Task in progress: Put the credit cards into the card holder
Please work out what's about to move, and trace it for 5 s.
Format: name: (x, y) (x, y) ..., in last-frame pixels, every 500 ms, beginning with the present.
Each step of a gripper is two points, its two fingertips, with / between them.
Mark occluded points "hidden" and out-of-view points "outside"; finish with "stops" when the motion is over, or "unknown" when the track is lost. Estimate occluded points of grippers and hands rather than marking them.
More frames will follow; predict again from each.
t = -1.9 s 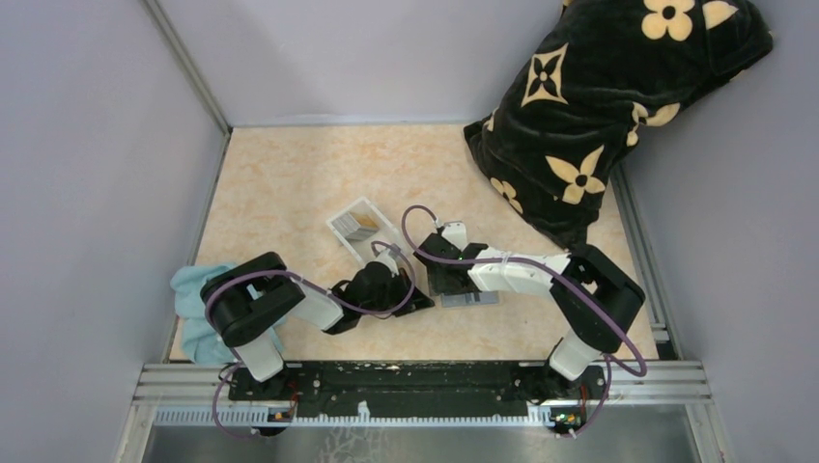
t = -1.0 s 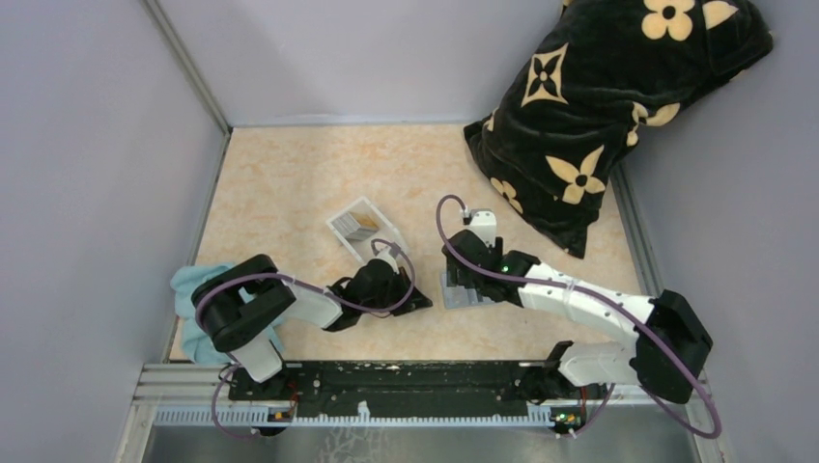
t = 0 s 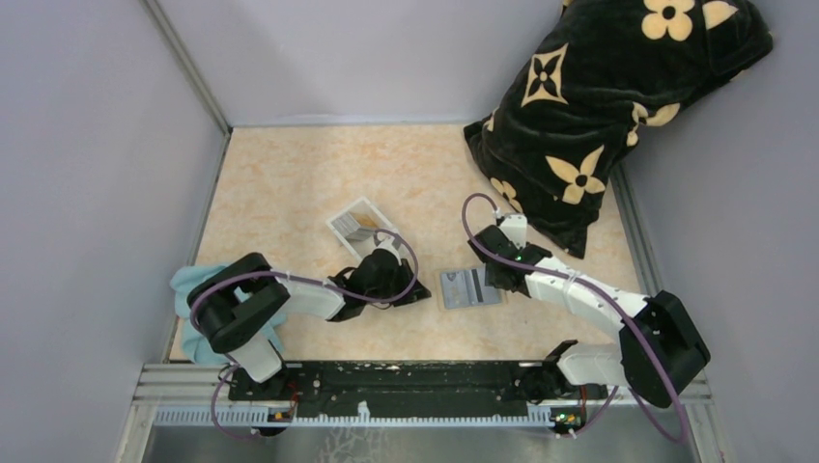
beige card holder: (471, 288) (471, 288) (471, 288) (472, 288) (473, 288) (475, 288) (477, 286) (484, 283) stops
robot's left gripper: (427, 293)/(428, 292) (430, 292)/(431, 291) (433, 291)/(434, 291) (434, 292)/(435, 292) (432, 294)/(434, 293) (441, 295)/(443, 294) (442, 291)/(445, 290) (459, 278)/(463, 278) (483, 278)/(486, 277) (491, 289)/(494, 289) (493, 297)/(496, 297)
robot's right gripper: (499, 275)/(516, 276) (502, 273)/(514, 274) (507, 273)/(508, 273) (506, 274)/(507, 274) (504, 276)/(504, 276) (502, 276)/(503, 276) (500, 277)/(501, 277) (498, 278)/(499, 278) (500, 278)/(500, 278) (505, 279)/(506, 279) (511, 280)/(512, 280)

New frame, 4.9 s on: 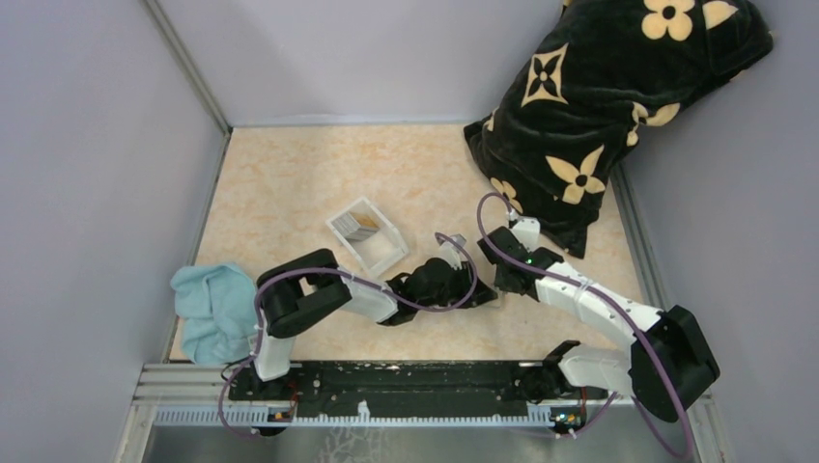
beige card holder: (486, 285) (489, 285) (490, 286) (486, 284) (450, 279) (431, 284) stops
robot's left gripper: (493, 295)/(497, 295) (494, 302)/(498, 302) (484, 285)/(489, 285) (448, 292)/(454, 293) (427, 298)/(433, 298) (407, 298)/(413, 297) (409, 295)/(415, 294) stops
robot's right gripper: (511, 280)/(512, 280) (509, 281)/(509, 281) (505, 283)/(506, 283) (499, 278)/(500, 278) (458, 271)/(459, 271) (437, 276)/(441, 275) (439, 277)/(445, 275) (441, 276)/(446, 274) stops

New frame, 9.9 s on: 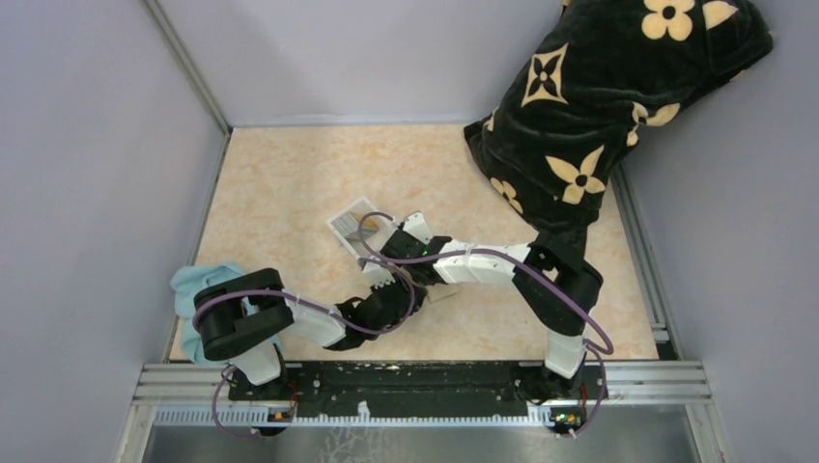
robot's left gripper: (420, 292)/(425, 291) (420, 294)/(425, 292) (421, 295)/(426, 293) (424, 294)/(429, 292) (425, 295)/(430, 293) (426, 295)/(431, 293) (426, 295)/(431, 293) (426, 295)/(431, 293) (423, 312)/(429, 311) (443, 317)/(449, 317) (444, 314)/(450, 312)

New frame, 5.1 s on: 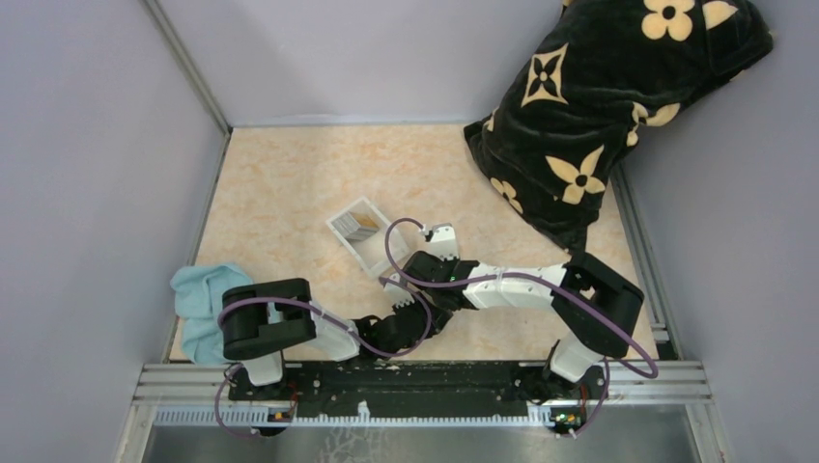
beige card holder: (439, 289) (439, 289) (439, 289) (439, 289) (440, 290) (440, 290) (440, 290) (440, 290) hidden hidden (457, 294)
robot's left gripper: (445, 314)/(450, 312) (443, 315)/(449, 313) (443, 314)/(448, 312) (443, 314)/(448, 312) (443, 314)/(448, 312) (442, 315)/(447, 313) (442, 317)/(447, 314) (436, 318)/(444, 315) (418, 314)/(431, 312) (415, 297)/(428, 296) (427, 299)/(437, 299)
robot's right gripper: (447, 278)/(447, 278) (446, 277)/(447, 277) (446, 279)/(447, 278) (445, 279)/(446, 279) (447, 284)/(447, 284) (446, 282)/(447, 282) (447, 280)/(447, 280) (451, 283)/(458, 284) (449, 274)/(457, 274) (463, 273)/(471, 274) (496, 293)/(496, 294)

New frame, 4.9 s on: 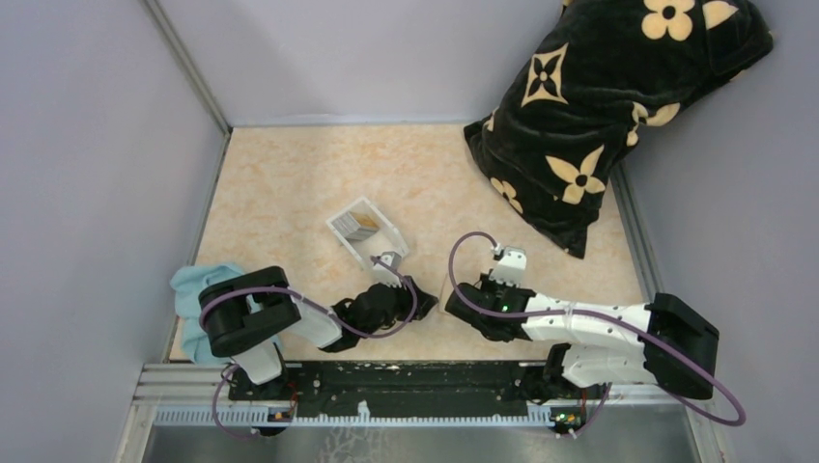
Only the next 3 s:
robot's left gripper: (426, 299)/(437, 299) (430, 299)/(437, 299) (431, 300)/(437, 300) (424, 300)/(431, 299) (393, 285)/(406, 283) (353, 226)/(373, 223) (295, 206)/(318, 200)
robot's right gripper: (494, 291)/(494, 291) (485, 298)/(486, 298) (473, 293)/(474, 293) (464, 288)/(465, 288) (477, 278)/(479, 278) (521, 232)/(533, 236) (514, 227)/(541, 234)

